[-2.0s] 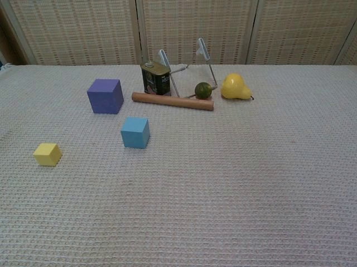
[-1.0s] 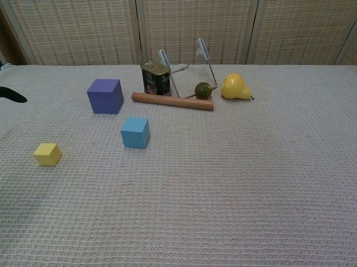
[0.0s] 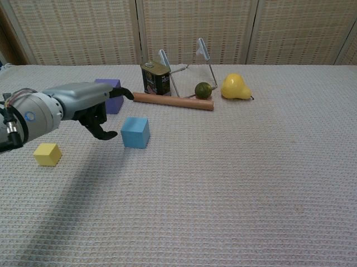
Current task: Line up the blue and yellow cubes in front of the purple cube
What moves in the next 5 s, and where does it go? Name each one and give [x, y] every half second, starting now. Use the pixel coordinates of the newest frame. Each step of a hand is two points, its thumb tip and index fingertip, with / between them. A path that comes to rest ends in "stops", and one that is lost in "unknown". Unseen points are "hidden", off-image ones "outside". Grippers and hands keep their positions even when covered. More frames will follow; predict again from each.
light blue cube: [136, 132] [136, 132] [136, 130] [106, 117] [97, 116] [99, 115] [98, 116] [98, 116] [98, 115] [98, 114] [99, 111]
robot hand: [117, 133]/[133, 99] [123, 137]/[136, 111] [129, 134]/[138, 115] [100, 120]/[108, 104] [91, 119]/[99, 102] [93, 118]/[101, 101] [91, 116]/[102, 100] [84, 114]/[101, 112] [75, 126]/[94, 125] [76, 126]/[95, 122] [77, 124]/[96, 117]

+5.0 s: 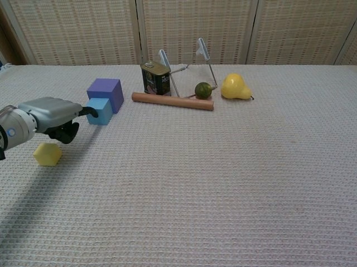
small yellow cube: [48, 154] [48, 154] [46, 157] [48, 147] [74, 130] [88, 128] [92, 129] [94, 129] [94, 129] [94, 128] [95, 124]
robot hand: [78, 123]/[96, 117] [55, 153]/[79, 125] [41, 164]/[57, 146] [44, 153]/[56, 138] [71, 135]/[80, 121] [86, 133]/[95, 120] [89, 132]/[98, 119] [91, 129]/[100, 115] [83, 139]/[96, 130] [77, 148]/[94, 136] [77, 145]/[95, 131]

